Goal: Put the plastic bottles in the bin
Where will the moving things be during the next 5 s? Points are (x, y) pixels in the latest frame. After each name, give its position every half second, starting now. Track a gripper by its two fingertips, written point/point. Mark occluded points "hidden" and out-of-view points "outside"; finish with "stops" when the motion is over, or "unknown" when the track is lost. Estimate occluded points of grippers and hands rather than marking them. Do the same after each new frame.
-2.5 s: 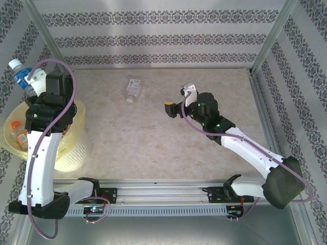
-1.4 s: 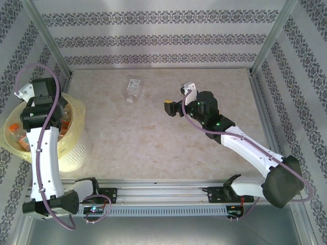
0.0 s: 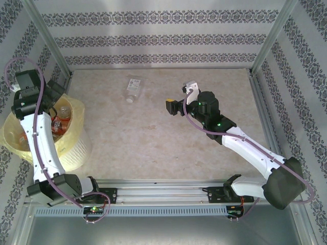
clear plastic bottle with white label: (134, 89) (134, 89) (134, 89) (134, 89) (134, 89) (134, 89) (133, 89) (131, 87) (129, 84) (128, 81) (92, 76)
robot's left gripper: (41, 108)/(56, 90) (91, 77)/(112, 69) (126, 76)/(145, 76) (130, 75)/(146, 78) (126, 81)/(141, 83) (127, 85)/(142, 86) (126, 88)/(140, 90) (127, 89)/(139, 91) (129, 89)/(141, 89) (125, 85)/(140, 84) (97, 76)/(115, 75)
robot's right gripper: (168, 99)/(185, 92) (173, 101)/(191, 94) (186, 104)/(205, 99) (196, 104)/(216, 102) (198, 104)/(218, 104) (199, 104)/(218, 105) (199, 104)/(219, 105) (198, 105)/(217, 105) (190, 105)/(208, 104) (175, 106)/(192, 101) (165, 104)/(179, 96)

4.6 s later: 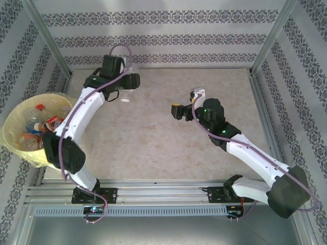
clear plastic bottle with white label: (127, 81) (83, 75) (39, 87) hidden (45, 113) (50, 109) (36, 81) (42, 97) (46, 106) (51, 109) (51, 110)
robot's left gripper: (121, 81)/(136, 80) (87, 76)/(106, 74) (29, 98)/(49, 89) (22, 124)/(37, 110) (29, 114)/(47, 97) (43, 118)/(60, 101) (36, 97)/(53, 79) (39, 110)/(56, 91) (45, 114)/(55, 104) (38, 115)/(56, 98) (51, 95)/(68, 80)
robot's right gripper: (173, 104)/(190, 99) (164, 104)/(178, 95) (162, 101)/(176, 92) (158, 99)/(171, 89) (157, 100)/(170, 90) (158, 99)/(172, 90) (159, 100)/(173, 91) (161, 101)/(176, 91) (161, 101)/(176, 91) (161, 101)/(175, 91) (165, 106)/(180, 97)

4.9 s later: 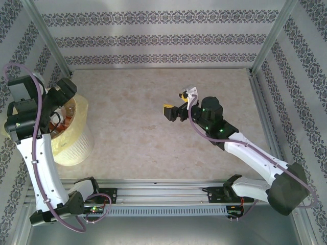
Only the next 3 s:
robot's left gripper: (53, 101)/(70, 86) (48, 98)/(64, 83) (70, 82)/(88, 70) (116, 91)/(134, 93) (101, 109)/(120, 111) (98, 113)/(116, 114) (96, 117)/(113, 117)
robot's right gripper: (164, 105)/(179, 95) (168, 107)/(183, 97) (172, 104)/(189, 96) (223, 102)/(243, 107) (220, 115)/(238, 118) (210, 112)/(227, 113) (212, 111)/(229, 112)

